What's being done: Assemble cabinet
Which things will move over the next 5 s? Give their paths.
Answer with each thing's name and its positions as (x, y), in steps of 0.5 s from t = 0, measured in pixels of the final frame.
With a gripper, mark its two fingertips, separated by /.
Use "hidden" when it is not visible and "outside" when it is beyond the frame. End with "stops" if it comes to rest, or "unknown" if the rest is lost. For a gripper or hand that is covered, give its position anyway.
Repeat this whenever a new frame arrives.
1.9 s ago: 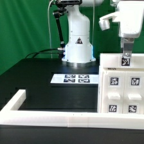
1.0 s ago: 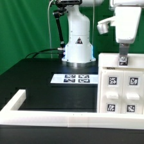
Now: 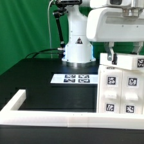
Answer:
gripper: (114, 60)/(131, 60) (113, 60)/(133, 60) (114, 61)/(137, 60) (115, 61)/(137, 60) (118, 61)/(133, 61) (122, 61)/(129, 61) (128, 61)/(125, 62) (133, 61)/(124, 63) (135, 54)/(124, 56) (134, 52)/(125, 53) (125, 50)/(143, 47)

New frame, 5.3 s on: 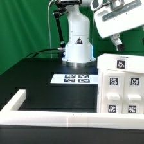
gripper: (123, 51)/outside (117, 53)/outside (117, 54)/(143, 48) (119, 57)/(136, 51) (117, 65)/(129, 58) (114, 66)/(126, 60) (112, 65)/(128, 60) (111, 64)/(133, 60) (111, 62)/(134, 60) (115, 62)/(135, 62) (124, 61)/(136, 63)

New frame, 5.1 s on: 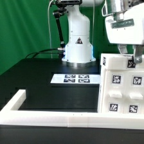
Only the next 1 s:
white cabinet top: (127, 62) (130, 60) (128, 59)
white cabinet body with doors: (124, 92) (123, 90) (122, 88)
gripper: (126, 61)/(136, 63) (134, 60)/(136, 63) (135, 59)/(133, 63)

